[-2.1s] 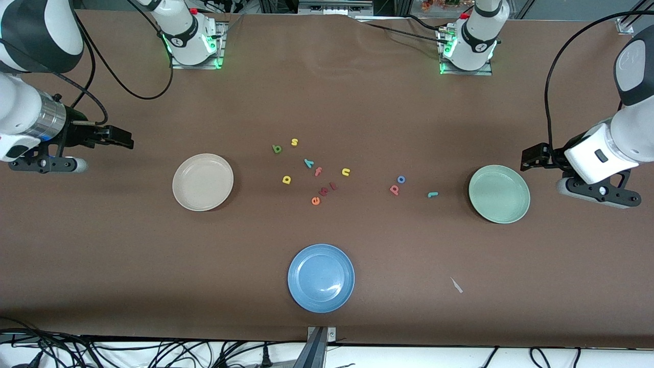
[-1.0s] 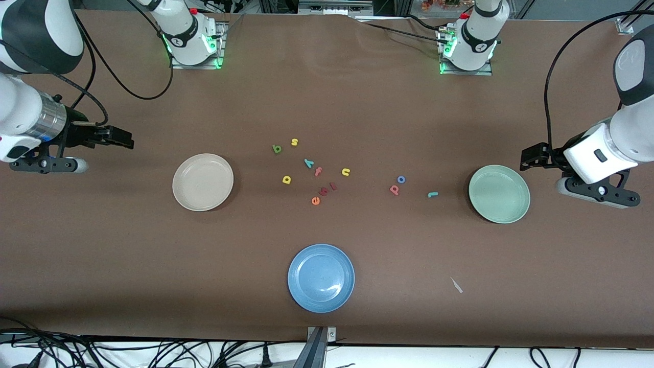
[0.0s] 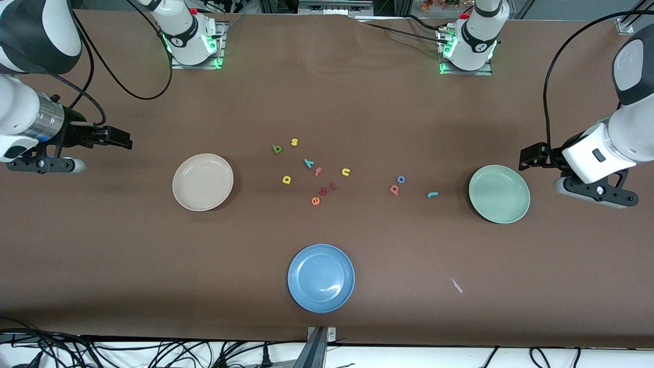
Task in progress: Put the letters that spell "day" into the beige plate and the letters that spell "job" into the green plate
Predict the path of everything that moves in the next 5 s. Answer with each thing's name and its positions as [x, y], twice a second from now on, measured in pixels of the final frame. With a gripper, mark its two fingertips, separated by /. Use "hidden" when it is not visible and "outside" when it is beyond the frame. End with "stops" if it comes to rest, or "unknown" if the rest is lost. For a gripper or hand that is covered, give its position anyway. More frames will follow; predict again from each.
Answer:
robot's left gripper: [521, 166]/[559, 176] [521, 166]/[559, 176] [521, 166]/[559, 176] [521, 166]/[559, 176] [521, 166]/[559, 176] [521, 166]/[559, 176] [521, 166]/[559, 176] [521, 166]/[559, 176] [521, 166]/[559, 176] [522, 166]/[560, 176] [501, 163]/[537, 173]
robot's right gripper: [96, 145]/[130, 146] [96, 146]/[131, 146] [96, 146]/[131, 146] [96, 146]/[131, 146] [97, 146]/[131, 146] [97, 146]/[131, 146] [97, 146]/[132, 147] [97, 146]/[132, 146] [99, 147]/[133, 146] [113, 150]/[145, 149] [131, 151]/[162, 147]

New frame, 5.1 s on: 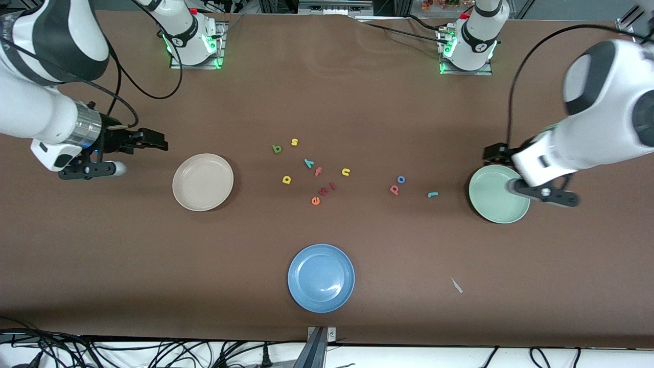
blue letter o: [401, 179] [401, 179] hidden hidden hidden hidden hidden [499, 158] [524, 127] hidden hidden
robot's left gripper: [489, 162]/[524, 172] [414, 168]/[444, 174] [390, 173]/[412, 176] [391, 179]/[408, 181] [395, 183]/[410, 183] [400, 184]/[406, 184] [458, 186]/[465, 187] [514, 190]/[514, 190] [502, 195]/[517, 198] [475, 191]/[505, 197] [419, 187]/[448, 186]
robot's right gripper: [134, 151]/[165, 147] [162, 148]/[193, 142] [205, 151]/[234, 144] [243, 155]/[269, 150] [253, 156]/[279, 151] [256, 152]/[281, 147] [260, 149]/[285, 144] [260, 150]/[284, 144] [263, 150]/[284, 145] stops

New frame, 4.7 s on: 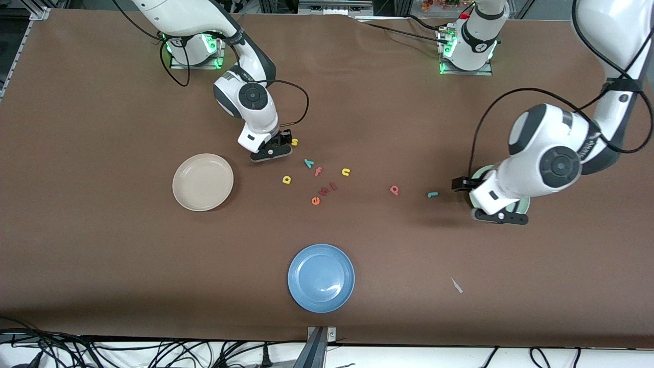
robot's left gripper: [455, 188]/[486, 191] [398, 190]/[425, 188] [380, 195]/[403, 192] [381, 194]/[400, 191] [385, 194]/[397, 193] [409, 193]/[410, 193] [477, 188]/[479, 188] [492, 191]/[495, 192] [479, 190]/[504, 195] [433, 186]/[461, 188] [419, 192]/[443, 191]
robot's right gripper: [267, 150]/[281, 147] [270, 151]/[278, 149] [265, 153]/[273, 152] [234, 159]/[242, 158] [190, 167]/[200, 163] [194, 167]/[219, 159] [247, 152]/[272, 151] [267, 146]/[290, 149] [268, 162]/[292, 165] [273, 169]/[295, 172] [275, 174]/[296, 176]

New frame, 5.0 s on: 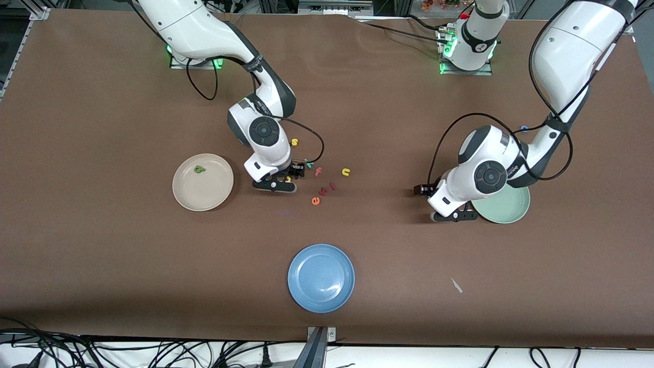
yellow letter a: [286, 180] [286, 180] [285, 180] [278, 183] hidden hidden hidden [217, 190] stops
robot's left gripper: [419, 192]/[443, 191] [419, 196]/[441, 193] [420, 196]/[436, 193] [423, 195]/[433, 194] [423, 195]/[433, 194] [450, 190]/[460, 190] [502, 175]/[513, 177] [502, 179]/[513, 181] [519, 174]/[548, 178] [546, 149]/[573, 150] [538, 146]/[564, 145]
robot's right gripper: [275, 174]/[296, 176] [275, 176]/[294, 178] [279, 178]/[290, 179] [278, 181]/[286, 181] [243, 186]/[251, 186] [205, 185]/[213, 183] [202, 181]/[219, 178] [231, 174]/[251, 175] [275, 158]/[293, 163] [292, 152]/[310, 159] [295, 153]/[312, 160]

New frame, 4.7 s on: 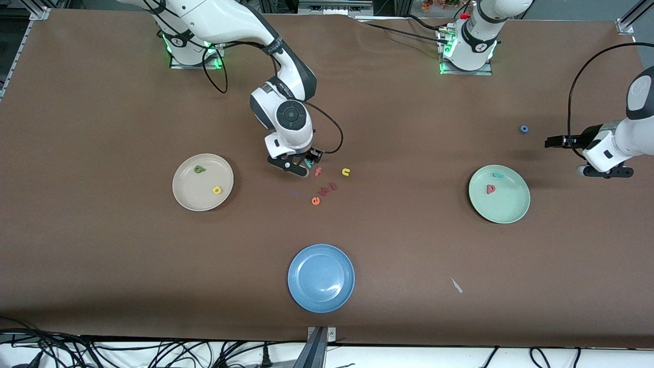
robot's left gripper: [546, 144]/[573, 145] [541, 146]/[566, 144] [551, 146]/[574, 142] [532, 146]/[553, 140] [519, 139]/[539, 132] [520, 129]/[539, 122] [518, 129]/[536, 122] [516, 129]/[531, 122] [518, 129]/[528, 124] [521, 127]/[527, 125] [531, 131]/[537, 128]
robot's right gripper: [294, 153]/[311, 159] [295, 154]/[312, 161] [296, 156]/[313, 162] [299, 158]/[316, 165] [302, 160]/[314, 165] [301, 162]/[310, 166] [269, 168]/[279, 170] [216, 173]/[228, 174] [194, 175]/[208, 174] [189, 172]/[213, 171] [189, 172]/[213, 171]

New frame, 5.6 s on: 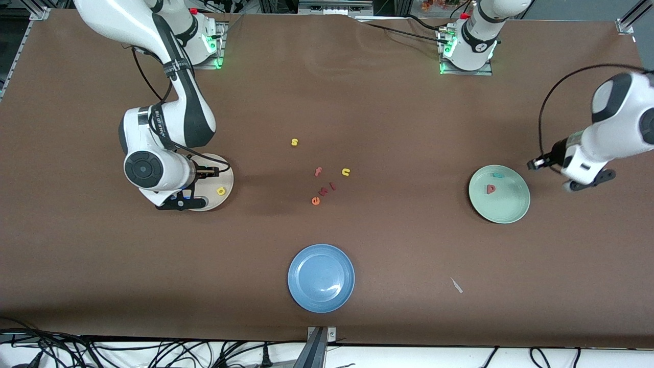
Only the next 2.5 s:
robot's left gripper: [529, 165]/[536, 162] [502, 190]/[509, 188] [514, 203]/[538, 194] [545, 194]/[579, 188] [554, 197]/[591, 194] [576, 192]/[613, 191]
robot's right gripper: [187, 174]/[212, 173] [179, 180]/[207, 178] [144, 183]/[178, 182] [92, 152]/[129, 153] [73, 125]/[111, 125] [83, 122]/[122, 121]

